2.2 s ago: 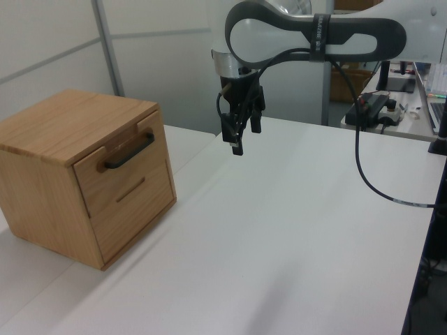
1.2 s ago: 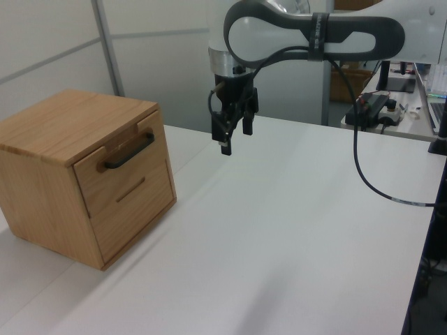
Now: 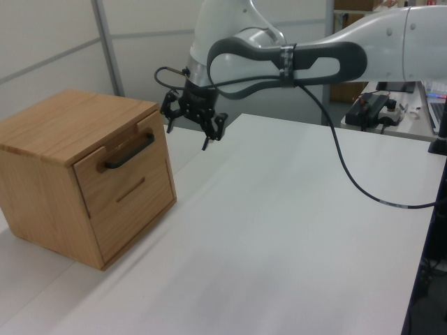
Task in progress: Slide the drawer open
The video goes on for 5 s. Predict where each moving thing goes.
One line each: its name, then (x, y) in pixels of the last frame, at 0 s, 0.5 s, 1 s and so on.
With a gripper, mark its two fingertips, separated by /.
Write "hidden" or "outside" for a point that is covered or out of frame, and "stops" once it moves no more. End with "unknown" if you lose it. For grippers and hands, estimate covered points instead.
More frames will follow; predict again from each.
wooden drawer with black handle: (116, 161) (116, 161) (116, 161) (116, 161) (117, 161) (120, 162) (128, 166) (141, 171) (154, 175) (166, 178) (170, 180)
gripper: (204, 148)/(172, 132) (180, 149)/(150, 131) (165, 158)/(135, 139) (152, 163)/(128, 148) (136, 161)/(130, 156) (137, 160)/(131, 156) (152, 163)/(146, 160) (176, 168)/(170, 164) (201, 171)/(194, 167) (217, 175)/(210, 171) (224, 176)/(217, 173)

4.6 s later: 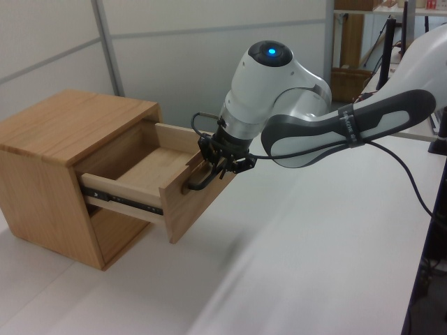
gripper: (220, 175)/(213, 172) (226, 177)/(216, 173) (234, 178)/(205, 166) (232, 162)/(196, 151) (251, 153)/(220, 163) (267, 147)/(251, 166) (272, 138)/(260, 158) (267, 137)/(254, 157) stops

